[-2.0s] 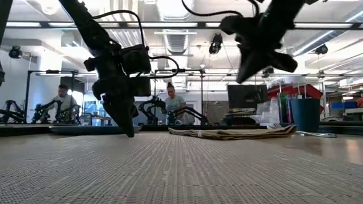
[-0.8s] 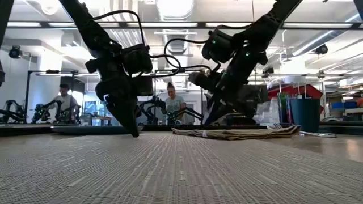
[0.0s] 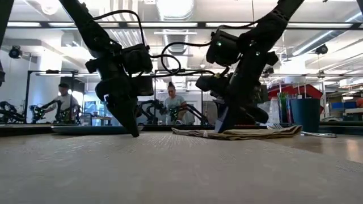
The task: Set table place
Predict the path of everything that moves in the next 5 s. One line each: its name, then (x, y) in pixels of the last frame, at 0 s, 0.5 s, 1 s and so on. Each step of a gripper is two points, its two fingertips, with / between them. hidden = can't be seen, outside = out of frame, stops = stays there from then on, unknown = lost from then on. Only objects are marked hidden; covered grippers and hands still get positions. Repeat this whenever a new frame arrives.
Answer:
tan folded cloth napkin: (237, 134) (247, 135) (257, 136) (267, 137) (263, 137) hidden hidden hidden hidden hidden hidden
grey woven placemat: (175, 167) (163, 168) (151, 168) (139, 168) (148, 160) (184, 127) (184, 126) (183, 117) (182, 107) (182, 105) (182, 112)
left gripper: (134, 137)/(138, 136) (155, 129)/(161, 132) (176, 122)/(185, 127) (197, 114)/(208, 123) (187, 130)/(191, 128) (185, 128)/(190, 127) (196, 119)/(201, 120) outside outside outside (173, 130)/(178, 129)
right gripper: (216, 132)/(220, 133) (244, 131)/(248, 132) (272, 131)/(276, 131) (299, 130)/(304, 130) (298, 134)/(304, 135) (280, 134)/(286, 134) (267, 131)/(272, 132) outside outside outside (267, 131)/(272, 132)

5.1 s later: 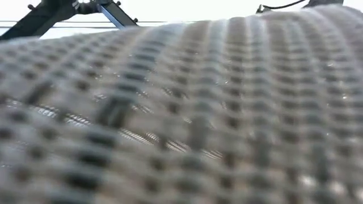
tan folded cloth napkin: hidden hidden hidden hidden hidden (273, 131) (270, 131) (270, 131) (259, 132) (248, 134) (246, 134)
grey woven placemat: (183, 113) (183, 113) (183, 113) (182, 107) (182, 113) (184, 168) (179, 167) stops
left gripper: (173, 130)/(178, 129) (170, 124)/(175, 123) (190, 131)/(195, 130) outside outside (155, 138)/(160, 138) (155, 120)/(159, 120) (111, 135)/(116, 135) (111, 137)/(115, 137) (111, 139)/(115, 139) (136, 113)/(147, 113)
right gripper: (267, 131)/(272, 132) (267, 131)/(272, 132) (264, 131)/(269, 132) outside outside (248, 121)/(252, 122) (229, 128)/(234, 129) (225, 131)/(229, 132) (199, 121)/(203, 122) (173, 110)/(177, 111) (192, 89)/(196, 90)

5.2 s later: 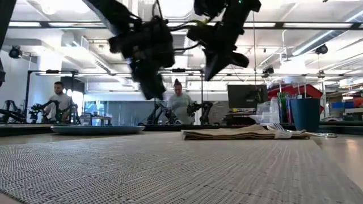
tan folded cloth napkin: (246, 134) (246, 134) (246, 134) (245, 134) (243, 133) (242, 132) (233, 131) (226, 131) stops
left gripper: (149, 99)/(162, 100) (161, 110)/(172, 110) (174, 121)/(181, 121) (182, 127)/(187, 126) (182, 124)/(187, 123) (183, 120)/(187, 120) (183, 117)/(187, 117) stops
right gripper: (205, 80)/(208, 81) (216, 93)/(224, 93) (227, 105)/(240, 106) (234, 113)/(249, 113) (236, 112)/(249, 114) (237, 112)/(249, 114) (244, 116)/(254, 119) (249, 120)/(256, 123) (247, 123)/(253, 125) stops

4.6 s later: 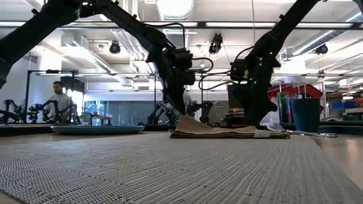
tan folded cloth napkin: (226, 131) (226, 130) (220, 124) (218, 120) (211, 125) (208, 125) (208, 124) (208, 124) (208, 124) (207, 122) (207, 120)
left gripper: (183, 116)/(186, 115) (182, 116)/(185, 115) (176, 107)/(179, 106) (172, 103)/(175, 102) (166, 99)/(170, 98) (166, 96)/(170, 94) (166, 94)/(170, 92) (167, 93)/(171, 91) (168, 93)/(172, 91) (168, 90)/(173, 88) (163, 89)/(168, 87)
right gripper: (250, 126)/(254, 126) (248, 123)/(252, 124) (249, 110)/(253, 111) (253, 104)/(258, 104) (257, 104)/(262, 105) (249, 104)/(257, 112) (247, 112)/(257, 123) (247, 114)/(257, 124) (246, 118)/(256, 125) (246, 114)/(252, 117) (250, 109)/(254, 110)

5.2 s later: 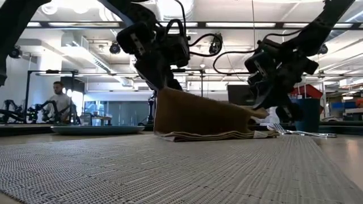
tan folded cloth napkin: (207, 118) (217, 124) (226, 132) (226, 132) (226, 132) (226, 132) (221, 132) (198, 133) (176, 133) (163, 134) (162, 134)
left gripper: (161, 91)/(166, 88) (168, 107)/(173, 104) (172, 121)/(189, 111) (166, 123)/(184, 115) (169, 112)/(184, 105) (193, 108)/(198, 107) (175, 121)/(181, 119) (142, 128)/(155, 125) (118, 126)/(137, 122) (136, 101)/(152, 95) (166, 115)/(171, 114)
right gripper: (252, 109)/(256, 110) (264, 113)/(268, 114) (271, 126)/(276, 126) (273, 123)/(285, 127) (272, 109)/(282, 117) (265, 94)/(271, 97) (283, 135)/(288, 136) (291, 139)/(297, 140) (296, 140)/(303, 141) (287, 131)/(294, 133) (272, 133)/(277, 134)

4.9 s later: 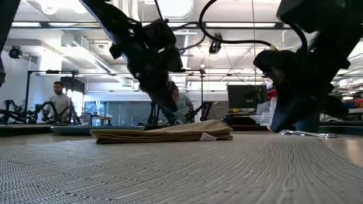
tan folded cloth napkin: (163, 134) (158, 134) (84, 135) (92, 135) (95, 134) (98, 134) (100, 134) (89, 135) (85, 135) stops
grey woven placemat: (180, 169) (179, 169) (181, 169) (184, 167) (184, 164) (183, 160) (183, 156) stops
left gripper: (172, 112)/(177, 110) (141, 130)/(148, 129) (73, 130)/(79, 130) (89, 120)/(93, 118) (101, 121)/(105, 121) (112, 123)/(116, 123) (124, 125)/(128, 125) (90, 129)/(95, 128) (77, 130)/(84, 130) (80, 130)/(86, 129) (82, 130)/(88, 129)
right gripper: (271, 131)/(276, 133) (274, 139)/(280, 141) (274, 141)/(281, 142) (273, 134)/(280, 137) (260, 129)/(267, 131) (247, 124)/(253, 126) (235, 120)/(239, 121) (240, 132)/(245, 133) (241, 137)/(246, 138) stops

